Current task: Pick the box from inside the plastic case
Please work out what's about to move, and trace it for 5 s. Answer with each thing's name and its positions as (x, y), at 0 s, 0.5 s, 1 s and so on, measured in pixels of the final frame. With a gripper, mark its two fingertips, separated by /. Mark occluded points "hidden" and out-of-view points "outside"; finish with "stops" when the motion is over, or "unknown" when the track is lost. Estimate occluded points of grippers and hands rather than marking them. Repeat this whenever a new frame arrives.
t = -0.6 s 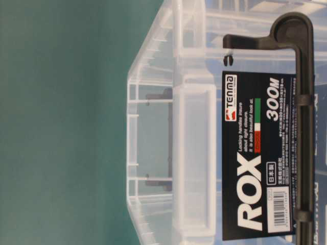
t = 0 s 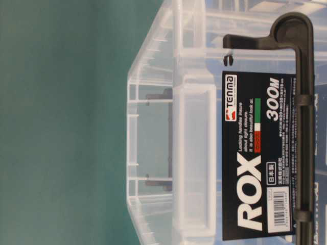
black robot gripper: outside outside outside (134, 132)/(133, 129) (170, 147)/(168, 144) (196, 171)/(188, 164) (239, 194)/(224, 182) (272, 200)/(254, 187) (279, 199)/(266, 189) (279, 195)/(267, 187) (278, 189)/(267, 181)

